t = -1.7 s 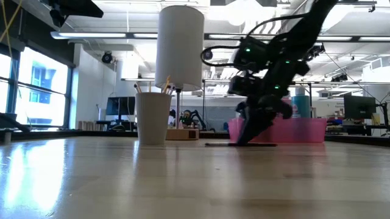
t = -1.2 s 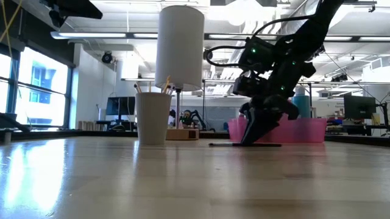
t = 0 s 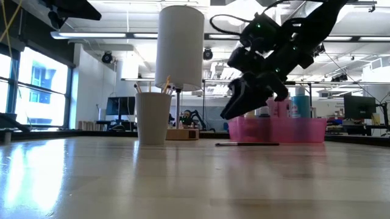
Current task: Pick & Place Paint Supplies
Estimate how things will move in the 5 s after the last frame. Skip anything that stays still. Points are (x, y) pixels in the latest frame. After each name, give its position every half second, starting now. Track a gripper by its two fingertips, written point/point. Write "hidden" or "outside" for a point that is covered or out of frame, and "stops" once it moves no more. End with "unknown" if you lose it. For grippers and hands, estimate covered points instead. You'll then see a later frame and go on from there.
black flat-tipped paintbrush: (247, 144) (247, 144) (247, 144) (247, 144) (248, 143) (253, 136) (246, 109) (222, 57) (207, 16) (203, 6) (202, 4)
robot's left gripper: (101, 18)/(101, 18) (100, 19)/(100, 19) (100, 20)/(100, 20) (100, 20)/(100, 20) (100, 20)/(100, 20) (99, 20)/(99, 20) (99, 20)/(99, 20) (104, 15)/(104, 15) (107, 10)/(111, 2) outside outside
robot's right gripper: (225, 116)/(222, 115) (214, 132)/(212, 131) (220, 145)/(216, 143) (223, 148)/(220, 147) (227, 152)/(226, 151) (227, 150)/(226, 150) (219, 105)/(219, 105) (195, 28)/(195, 28) outside outside outside

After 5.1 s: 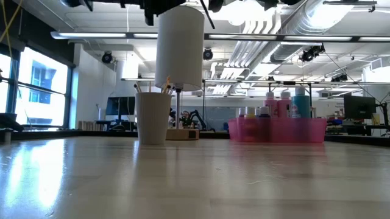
black flat-tipped paintbrush: (202, 3) (207, 2) (206, 4) (206, 3) (207, 2) (206, 3) (194, 3) (176, 23) (159, 44) (149, 61) (151, 75)
robot's left gripper: outside outside outside outside outside outside outside (170, 1)/(170, 0) (157, 29)/(158, 28) (154, 51)/(154, 50) (156, 65)/(156, 64)

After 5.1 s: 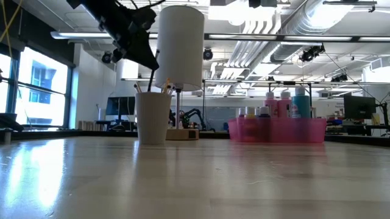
black flat-tipped paintbrush: (152, 78) (150, 81) (151, 90) (155, 107) (155, 110) stops
robot's left gripper: (156, 66)/(157, 66) (155, 74)/(155, 73) (153, 75)/(155, 73) (159, 69)/(163, 66) (172, 29)/(175, 24) outside outside outside outside outside outside

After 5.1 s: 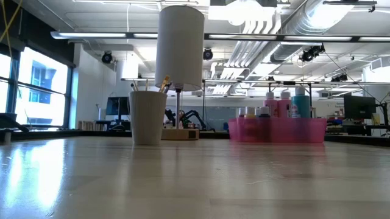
black fine-tipped paintbrush: hidden hidden hidden hidden (192, 149) (143, 144) (136, 144) (136, 144) (136, 144) (136, 144) (140, 144)
robot's left gripper: outside outside outside outside outside outside (100, 48)/(100, 47) (97, 92)/(97, 92) (108, 123)/(108, 123) (112, 136)/(112, 136) (121, 141)/(121, 141)
robot's right gripper: outside outside outside (380, 176)/(380, 176) (244, 119)/(244, 119) (209, 78)/(209, 79) (200, 55)/(200, 55) (206, 36)/(206, 36) (209, 35)/(209, 35) (209, 37)/(209, 37) (210, 38)/(210, 38)

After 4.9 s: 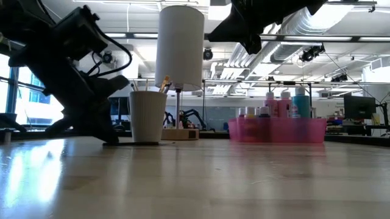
black fine-tipped paintbrush: (138, 144) (148, 145) (153, 145) (159, 146) stops
robot's left gripper: (118, 141)/(118, 141) (132, 144)/(132, 144) (158, 133)/(158, 133) (145, 141)/(145, 141) (158, 146)/(158, 146) (200, 115)/(200, 115) (182, 76)/(182, 76) (152, 37)/(152, 37) (116, 15)/(116, 15) outside outside
robot's right gripper: (209, 37)/(209, 37) (210, 39)/(210, 39) (212, 37)/(212, 37) (212, 35)/(212, 35) (213, 35)/(213, 35) (220, 45)/(220, 45) (232, 44)/(232, 45) (233, 44)/(233, 44) (204, 66)/(204, 66) (170, 87)/(170, 87) (147, 113)/(147, 113)

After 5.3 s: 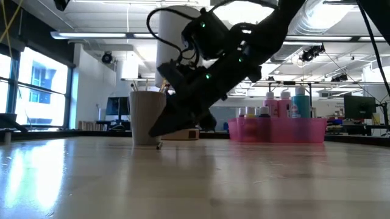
black fine-tipped paintbrush: (160, 146) (176, 145) (203, 145) (225, 144) (247, 143) (240, 144) (221, 145) (207, 145) (196, 145) (200, 145) (205, 145)
robot's left gripper: outside outside outside outside outside outside outside (95, 5)/(95, 5) stops
robot's right gripper: (150, 126)/(150, 126) (164, 143)/(164, 143) (192, 145)/(192, 145) (207, 117)/(207, 117) (228, 139)/(228, 139) (226, 141)/(226, 141) (219, 115)/(219, 115) (202, 115)/(202, 115) (197, 133)/(197, 133) (214, 144)/(214, 144) (222, 147)/(222, 147)

